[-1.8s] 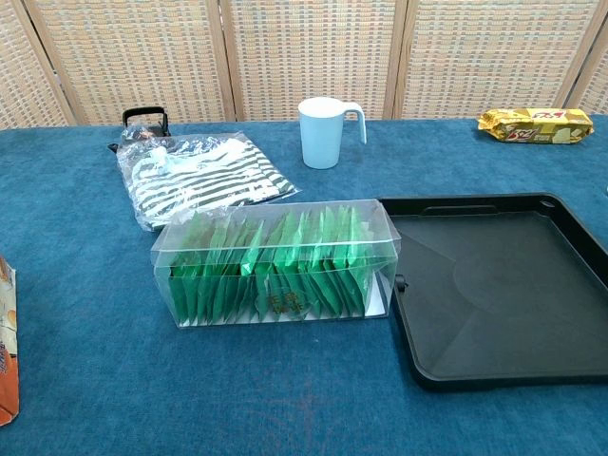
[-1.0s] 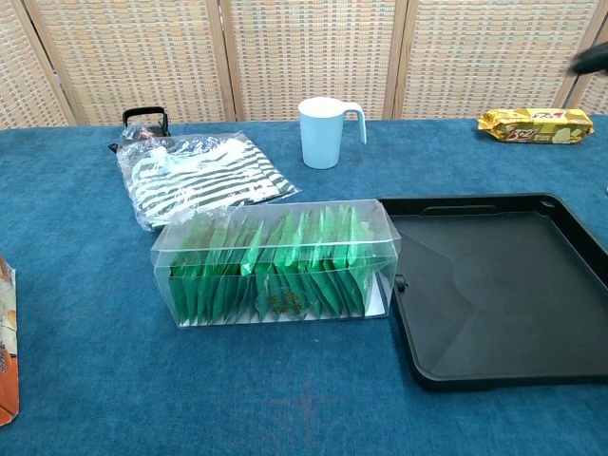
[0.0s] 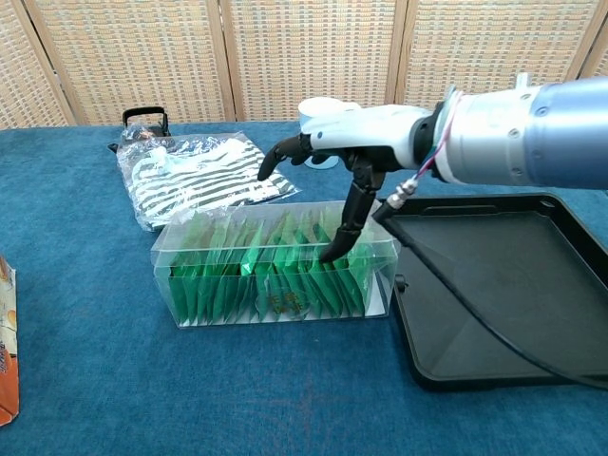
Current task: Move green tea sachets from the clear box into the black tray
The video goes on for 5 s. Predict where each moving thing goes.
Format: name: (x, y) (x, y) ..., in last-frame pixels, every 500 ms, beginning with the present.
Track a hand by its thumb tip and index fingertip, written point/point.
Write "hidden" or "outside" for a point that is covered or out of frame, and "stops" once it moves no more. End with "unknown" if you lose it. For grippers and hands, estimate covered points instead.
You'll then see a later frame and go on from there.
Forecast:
clear plastic box with hinged lid: (276, 263) (276, 262) (273, 240) (270, 226) (268, 223) (272, 228) (274, 234) (274, 241) stops
five-fingered robot hand: (321, 259)/(260, 179) (303, 245)/(267, 204) (302, 175)/(277, 149) (308, 140)/(290, 145) (316, 137)/(300, 169) (322, 137)/(308, 172) (319, 158)/(282, 98) (305, 178)/(255, 119) (286, 208)/(241, 170) (270, 236)/(234, 215) (274, 239)/(254, 234)

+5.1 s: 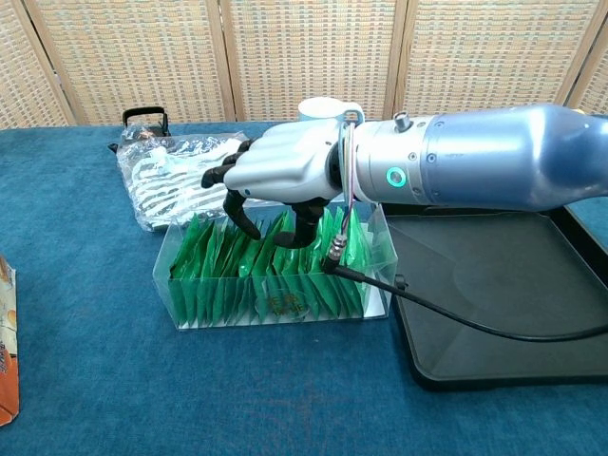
green tea sachet: (267, 265) (272, 267) (273, 268) (273, 268) (274, 269) (275, 272) (274, 274) (272, 273) (275, 256) (301, 198) (397, 136)
green tea sachet: (249, 267) (252, 269) (253, 270) (254, 269) (256, 269) (260, 272) (262, 274) (259, 273) (260, 260) (281, 212) (371, 149)
five-fingered robot hand: (275, 239)/(258, 237) (278, 236)/(269, 244) (277, 242)/(269, 252) (277, 239)/(268, 245) (283, 241)/(270, 243) (301, 258)/(273, 247) (303, 268)/(273, 252) (286, 261)/(273, 252) (274, 240)/(268, 236) (298, 176)/(291, 169) (391, 106)/(382, 96)

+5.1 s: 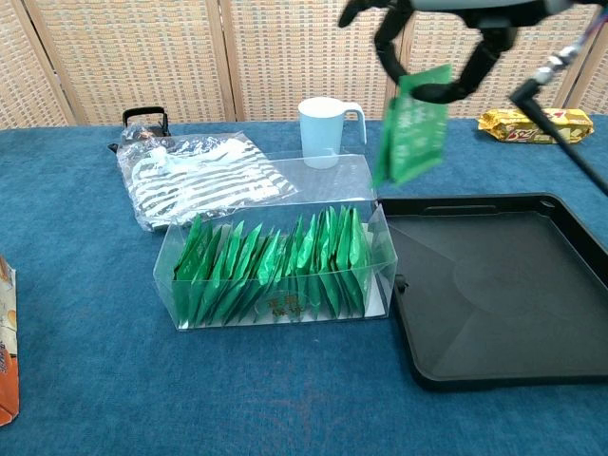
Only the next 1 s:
green tea sachet: (420, 124) (508, 186) (543, 284)
green tea sachet: (392, 136) (478, 194) (484, 286)
five-fingered robot hand: (413, 92)/(404, 82) (508, 156)/(503, 149) (575, 170)/(495, 77)

